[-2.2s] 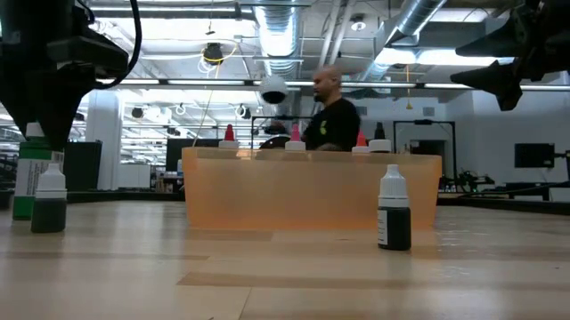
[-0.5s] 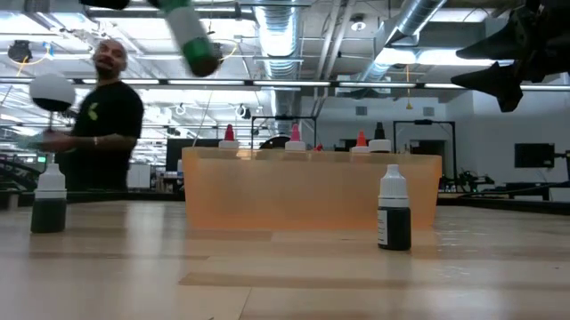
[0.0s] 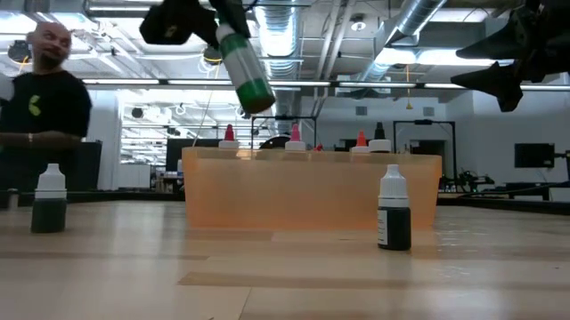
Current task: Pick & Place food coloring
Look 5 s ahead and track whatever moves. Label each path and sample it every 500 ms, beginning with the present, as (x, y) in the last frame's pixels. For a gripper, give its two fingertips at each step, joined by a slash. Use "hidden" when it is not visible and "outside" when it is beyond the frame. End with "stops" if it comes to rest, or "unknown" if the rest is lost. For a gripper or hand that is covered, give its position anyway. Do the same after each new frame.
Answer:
large green food coloring bottle: (242, 65) (232, 108) (228, 137) (225, 161) (224, 167) (222, 172) stops
robot's left gripper: (235, 55)/(248, 41) (233, 91)/(243, 86) (230, 114)/(240, 112) (217, 141)/(227, 143) (218, 140)/(230, 145) (217, 140)/(231, 144) (208, 137)/(219, 143) (212, 134)/(223, 141) (210, 111)/(220, 118) (254, 21)/(266, 14) outside

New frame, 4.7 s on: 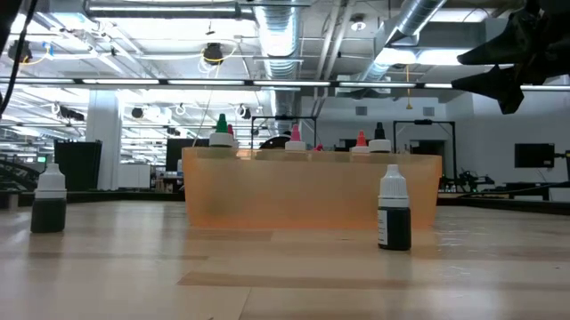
robot's left gripper: (250, 1)/outside outside (255, 21)/(266, 18) (254, 59)/(262, 56) (265, 86)/(271, 81) (235, 148)/(242, 145) (239, 165)/(247, 163) (241, 182)/(249, 180) (245, 187)/(254, 186) stops

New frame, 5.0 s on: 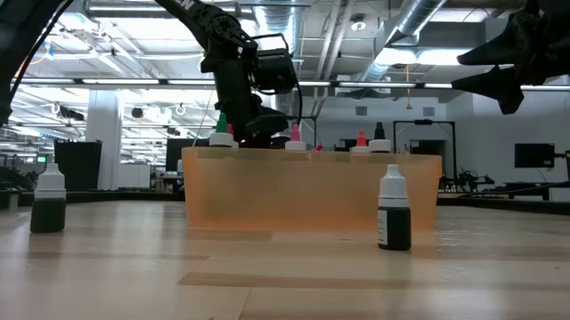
small dark bottle with white cap: hidden hidden hidden hidden hidden hidden hidden hidden (255, 112) (258, 81) (253, 80)
robot's left gripper: (248, 187)/(257, 186) (247, 187)/(257, 186) (246, 187)/(256, 186) (248, 187)/(252, 187) (246, 187)/(250, 187) (248, 186)/(248, 186) (254, 178)/(254, 178) (253, 150)/(253, 150) (257, 96)/(257, 96) (254, 68)/(254, 68) (266, 39)/(266, 39)

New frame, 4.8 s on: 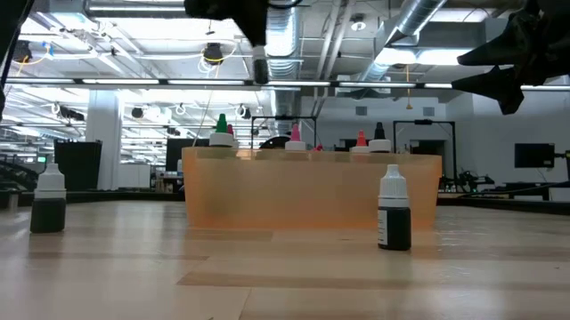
small dark bottle with white cap: (259, 63) (243, 105) (227, 147) (217, 168) (208, 196) stops
robot's left gripper: (260, 47)/(260, 47) (253, 89)/(253, 89) (225, 125)/(225, 125) (212, 151)/(212, 151) (202, 170)/(202, 170) (202, 166)/(210, 171) (191, 136)/(202, 143) (233, 63)/(244, 65) (277, 73)/(285, 73) (300, 114)/(307, 110) (299, 145)/(307, 142)

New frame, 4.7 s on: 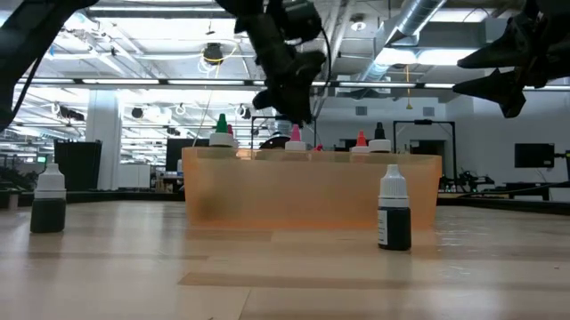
robot's left gripper: (301, 129)/(308, 125) (307, 161)/(316, 159) (313, 168)/(321, 166) (306, 169)/(315, 168) (302, 188)/(311, 188) (306, 188)/(316, 187) (311, 194)/(318, 194) (313, 194)/(317, 194) (314, 194)/(317, 194) (324, 174)/(327, 174) (330, 170)/(334, 169)

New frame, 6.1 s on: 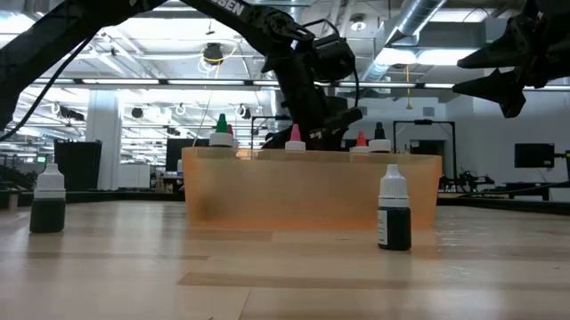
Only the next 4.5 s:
robot's left gripper: (322, 175)/(337, 174) (322, 176)/(338, 175) (321, 175)/(337, 174) (320, 190)/(336, 190) (325, 187)/(341, 186) (325, 180)/(340, 176) (336, 141)/(349, 133) (342, 138)/(354, 130) (314, 120)/(327, 111) (276, 110)/(289, 106)
robot's right gripper: (456, 68)/(452, 89) (456, 68)/(452, 89) (456, 68)/(452, 89) (456, 67)/(452, 88) (456, 68)/(452, 89) (456, 68)/(452, 89) (456, 68)/(452, 89) (450, 77)/(452, 95) (441, 94)/(443, 108) (409, 86)/(410, 94)

